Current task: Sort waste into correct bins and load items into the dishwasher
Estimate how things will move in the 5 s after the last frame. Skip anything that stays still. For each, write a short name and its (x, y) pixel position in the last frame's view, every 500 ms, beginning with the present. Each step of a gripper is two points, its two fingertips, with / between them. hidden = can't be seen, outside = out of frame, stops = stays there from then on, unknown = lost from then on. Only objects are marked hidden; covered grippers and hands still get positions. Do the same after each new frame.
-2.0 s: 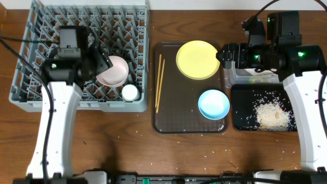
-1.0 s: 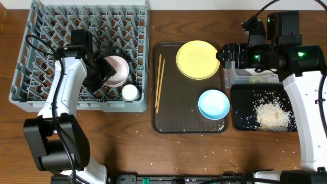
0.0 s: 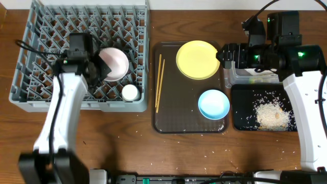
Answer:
pink bowl: (113, 64) (115, 55) (116, 60) (120, 64) (124, 68) (127, 73) (129, 77) stops
robot's left gripper: (100, 72)/(100, 72) (100, 62)/(101, 62) (104, 64)/(104, 64) (112, 66)/(112, 66) (110, 68)/(114, 68) (117, 77)/(126, 77) (127, 77)/(148, 76) (137, 73)/(158, 74) (139, 73)/(158, 80) (162, 65)/(180, 65) (182, 95)/(198, 95)

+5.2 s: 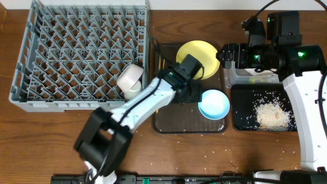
light blue bowl: (214, 104) (214, 104) (214, 104) (214, 101) (211, 88) (151, 35) (139, 34) (127, 33) (118, 32) (125, 37) (129, 42)
robot's left gripper: (189, 97)/(205, 97) (196, 102)/(211, 102) (200, 103)/(213, 103) (206, 104)/(207, 103) (201, 88)/(202, 88) (127, 32)/(128, 32) (98, 20)/(98, 20) (101, 28)/(102, 28) (108, 29)/(110, 30) (123, 31)/(131, 34) (124, 30)/(138, 35)
robot's right gripper: (218, 55)/(242, 55) (217, 54)/(242, 54) (243, 39)/(268, 41) (253, 45)/(280, 48) (253, 48)/(279, 52) stops

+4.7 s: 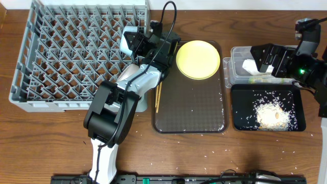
yellow plate: (198, 60) (198, 60) (198, 60) (198, 60) (198, 60) (199, 60) (209, 60) (210, 56) (207, 48) (174, 24) (123, 19)
robot's left gripper: (125, 32)/(133, 36) (129, 29)/(144, 35) (144, 36)/(162, 45) (168, 58)/(187, 53) (180, 70)/(193, 63) (185, 70)/(194, 65) (191, 68)/(191, 67) (192, 61)/(192, 61) (194, 52)/(195, 52) (165, 22)/(166, 22) (92, 24)/(92, 23)

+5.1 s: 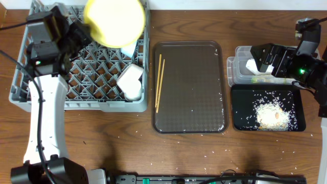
yellow plate: (114, 20) (99, 29) (86, 37) (92, 40) (99, 44) (105, 48) stops
robot's left gripper: (85, 26)/(86, 25) (61, 34)/(62, 34) (60, 39)/(61, 39) (66, 40)/(67, 40) (73, 40)/(74, 40) (78, 44)/(94, 42) (79, 42)/(101, 39) (154, 51)/(174, 54) (165, 73)/(181, 76) (165, 77)/(179, 79) (162, 79)/(176, 81)

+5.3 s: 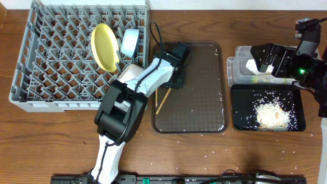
wooden chopstick: (169, 90) (171, 91) (146, 83) (121, 75) (116, 74) stops
robot's left gripper: (172, 83)/(178, 84) (175, 84)/(176, 84) (115, 47)/(116, 47) (105, 53)/(115, 54) (113, 53)/(128, 55) (159, 69)/(172, 70) (162, 76)/(175, 78) (162, 77)/(174, 79) (158, 72)/(170, 75) (162, 74)/(175, 76) (162, 73)/(174, 76)

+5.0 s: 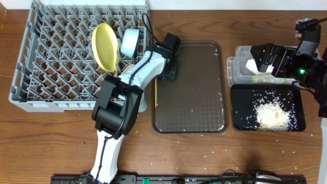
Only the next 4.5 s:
wooden chopstick: (156, 80) (154, 81) (159, 81) (162, 77) (161, 71) (161, 66) (138, 59) (111, 60) (119, 68) (119, 68)
robot's left gripper: (162, 73)/(174, 76) (161, 72)/(173, 76) (158, 69)/(171, 74) (158, 71)/(170, 75) (159, 77)/(167, 78) (164, 76)/(165, 76) (135, 45)/(137, 45) (107, 44)/(116, 46) (97, 48)/(115, 50) (89, 67)/(117, 65)

